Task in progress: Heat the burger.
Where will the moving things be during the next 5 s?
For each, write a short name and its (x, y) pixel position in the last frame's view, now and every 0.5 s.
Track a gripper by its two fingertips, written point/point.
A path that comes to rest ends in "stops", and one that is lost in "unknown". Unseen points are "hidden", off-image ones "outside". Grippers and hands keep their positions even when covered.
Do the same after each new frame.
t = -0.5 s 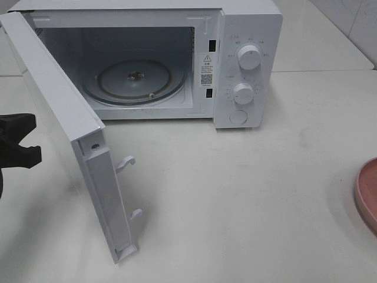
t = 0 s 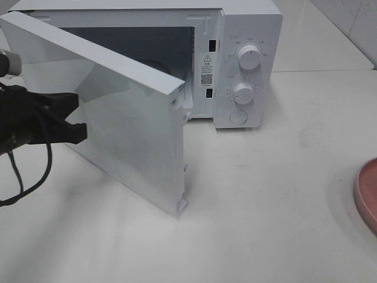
white microwave door: (103, 108) (108, 95) (113, 82) (118, 72) stops
black robot gripper: (78, 101)/(86, 132) (115, 91)/(128, 118) (153, 81)/(170, 103) (183, 74)/(204, 91) (186, 75)/(207, 89) (201, 96)/(210, 113) (200, 171)/(194, 183) (131, 179)/(74, 167) (8, 130)/(0, 121) outside outside

